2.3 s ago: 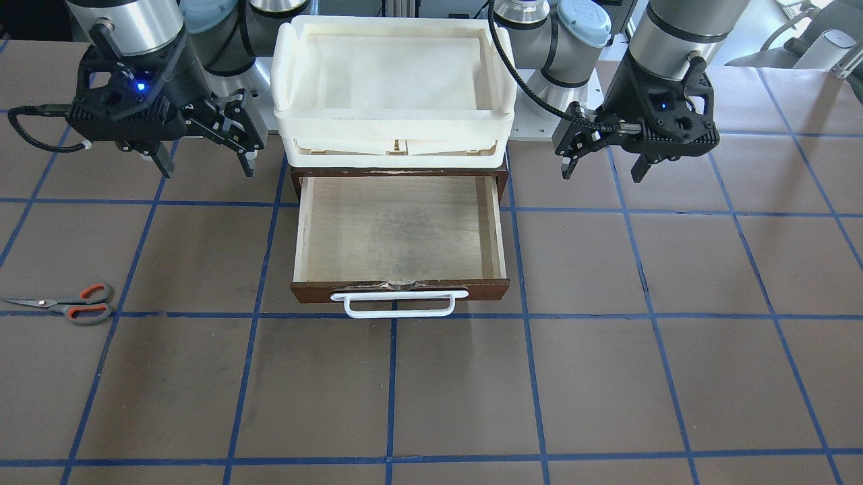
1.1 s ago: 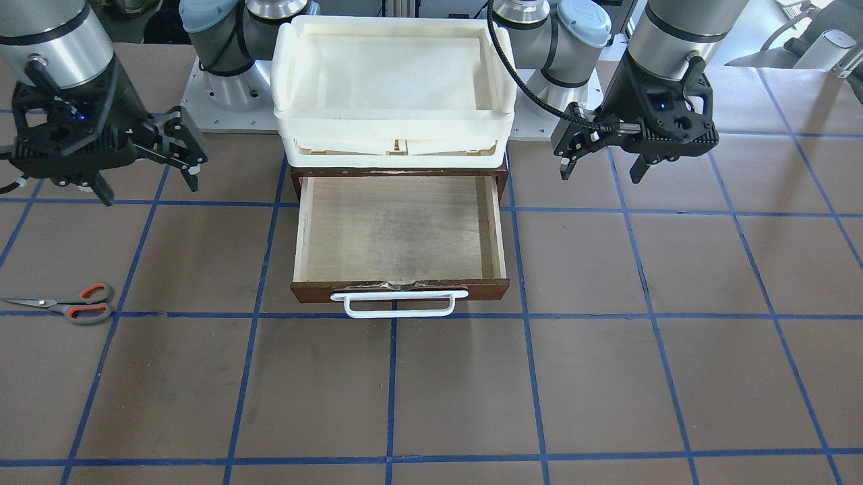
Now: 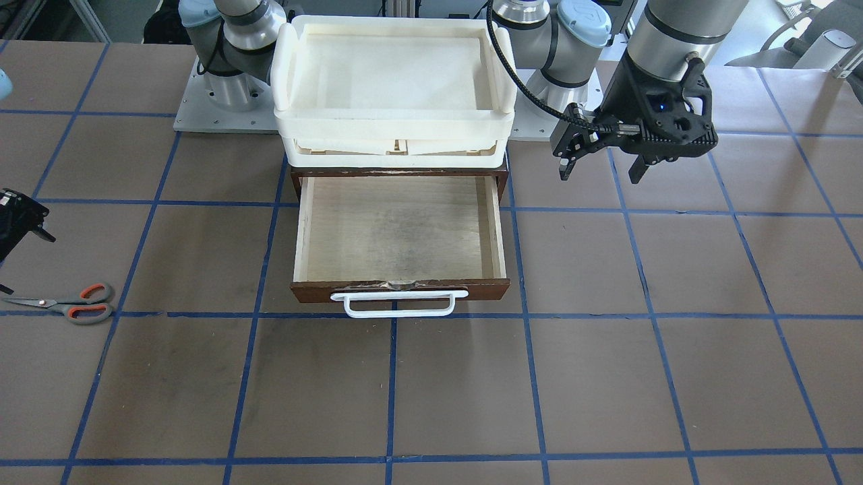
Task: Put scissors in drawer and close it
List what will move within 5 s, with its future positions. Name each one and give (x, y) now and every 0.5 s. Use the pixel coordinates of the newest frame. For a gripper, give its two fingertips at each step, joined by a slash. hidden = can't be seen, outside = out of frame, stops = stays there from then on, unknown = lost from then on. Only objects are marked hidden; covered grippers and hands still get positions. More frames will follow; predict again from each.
scissors with orange and grey handles: (63, 304) (63, 304) (63, 304) (63, 304) (63, 303) (53, 292) (37, 273) (21, 255) (82, 238) (203, 222) (324, 206)
robot's right gripper: (91, 226)/(60, 270) (89, 247)/(71, 290) (106, 254)/(91, 295) (113, 257)/(101, 294) (109, 265)/(101, 290) (104, 272)/(100, 286) (65, 272)/(59, 287) (38, 246)/(31, 262) (92, 208)/(85, 226) (215, 190)/(211, 208) (320, 187)/(319, 204)

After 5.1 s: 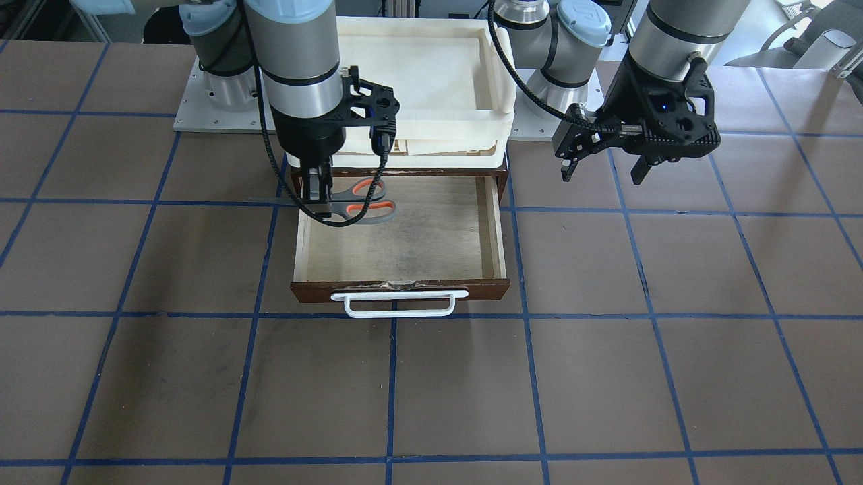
scissors with orange and grey handles: (345, 203) (371, 215) (396, 227) (421, 238) (421, 247) (421, 256) stops
robot's left gripper: (637, 171)/(572, 171) (636, 171)/(570, 171) (636, 172)/(570, 171) (635, 173)/(569, 173) (635, 173)/(570, 173) (636, 172)/(570, 172) (637, 175)/(572, 175) (645, 192)/(580, 193) (633, 225)/(568, 225) (589, 259)/(525, 258) (557, 288)/(496, 290)
robot's right gripper: (337, 189)/(336, 206) (397, 207)/(397, 223) (422, 217)/(422, 232) (428, 218)/(428, 233) (427, 205)/(428, 242) (400, 199)/(392, 248) (302, 181)/(267, 230) (249, 151)/(186, 184) (248, 145)/(177, 154) (246, 147)/(177, 144) (247, 147)/(179, 144)

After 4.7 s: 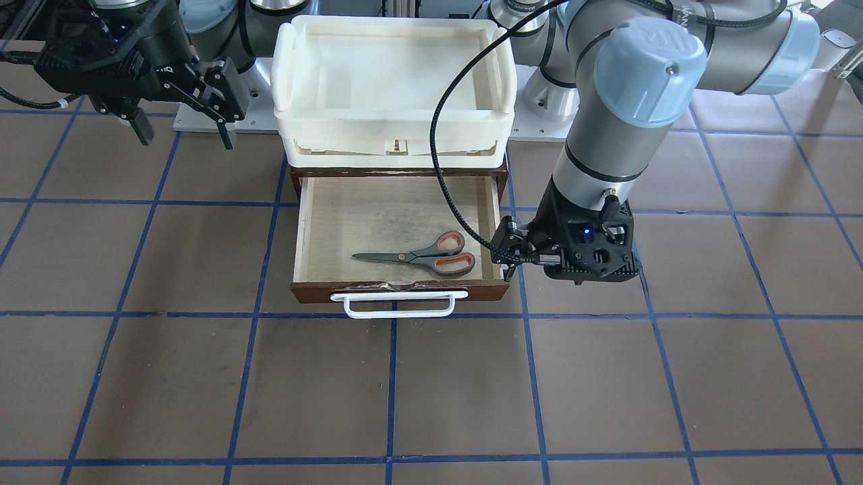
robot's left gripper: (577, 270)/(514, 269) (542, 299)/(482, 302) (496, 320)/(440, 329) (475, 322)/(424, 335) (474, 312)/(424, 326) (477, 304)/(428, 319) (477, 294)/(428, 309) (479, 283)/(429, 298) (479, 278)/(429, 294) (478, 288)/(429, 305) (475, 278)/(427, 295)

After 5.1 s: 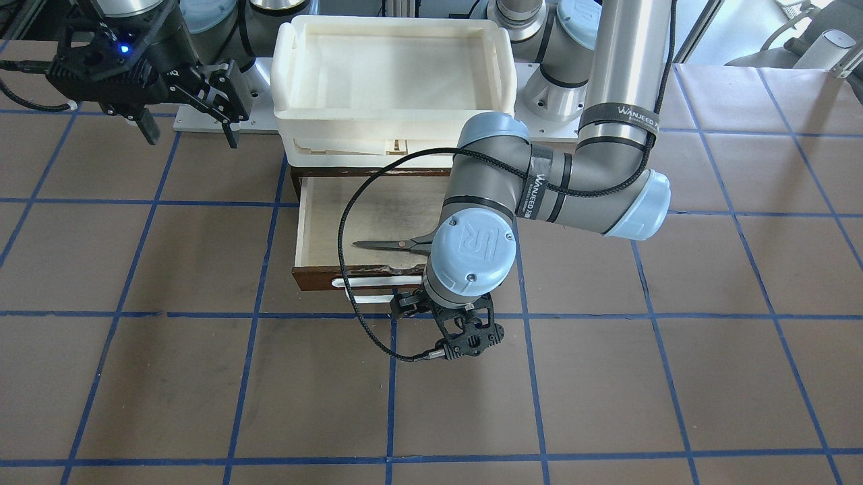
scissors with orange and grey handles: (421, 244) (421, 235) (421, 225) (421, 214) (421, 203) hidden hidden hidden hidden hidden hidden
wooden drawer with white handle: (399, 228) (400, 220) (401, 212) (401, 203) (401, 194) (400, 185) (399, 177) (399, 175) (399, 172) stops
robot's left gripper: (475, 276)/(427, 293) (476, 264)/(428, 281) (476, 251)/(428, 268) (474, 236)/(427, 254) (476, 225)/(429, 243) (479, 212)/(433, 230) (474, 200)/(428, 218) (475, 191)/(429, 209) (478, 199)/(432, 217) (474, 196)/(428, 214) (475, 186)/(429, 205)

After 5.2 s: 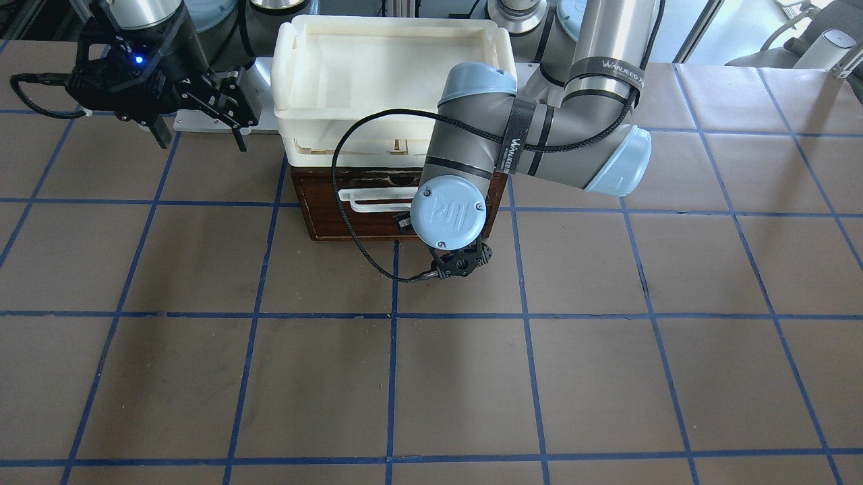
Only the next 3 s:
robot's left gripper: (476, 182)/(431, 200) (477, 186)/(431, 204) (482, 225)/(431, 242) (547, 271)/(484, 274) (656, 254)/(584, 251) (673, 215)/(601, 214) (661, 192)/(592, 193)

